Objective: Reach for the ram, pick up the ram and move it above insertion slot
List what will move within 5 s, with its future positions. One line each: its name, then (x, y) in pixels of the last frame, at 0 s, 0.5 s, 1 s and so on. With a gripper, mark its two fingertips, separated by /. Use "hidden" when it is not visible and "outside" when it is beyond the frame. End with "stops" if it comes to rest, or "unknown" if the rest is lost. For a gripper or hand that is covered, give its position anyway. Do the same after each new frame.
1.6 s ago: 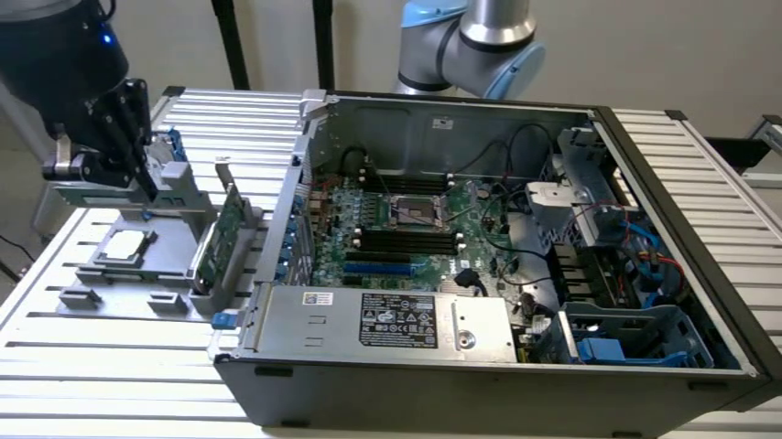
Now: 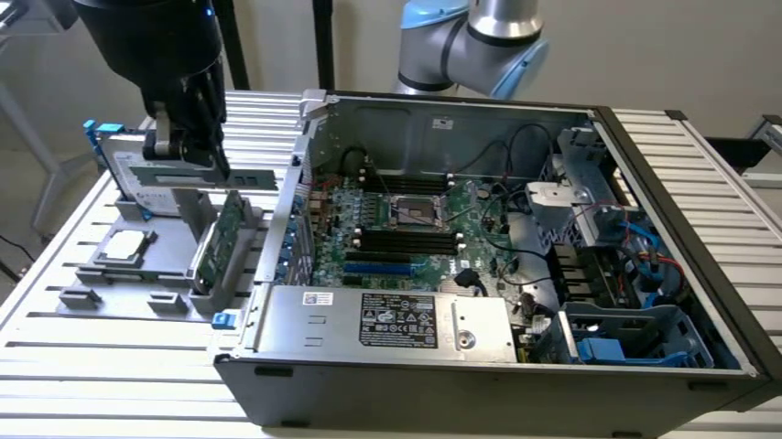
green RAM stick: (203, 178) (227, 177) (252, 175) (276, 173) (301, 172) (325, 172) (348, 173) (371, 174) (390, 176) (394, 176) (397, 176)
gripper: (229, 177)/(228, 179) (254, 174)/(254, 177) (278, 172)/(278, 175) (302, 172)/(302, 174) (326, 172)/(326, 174) (349, 173)/(349, 175) (372, 174)/(372, 176) (395, 175)/(395, 177) (417, 177)/(417, 179) (424, 179)/(424, 181) (424, 179)/(424, 182)

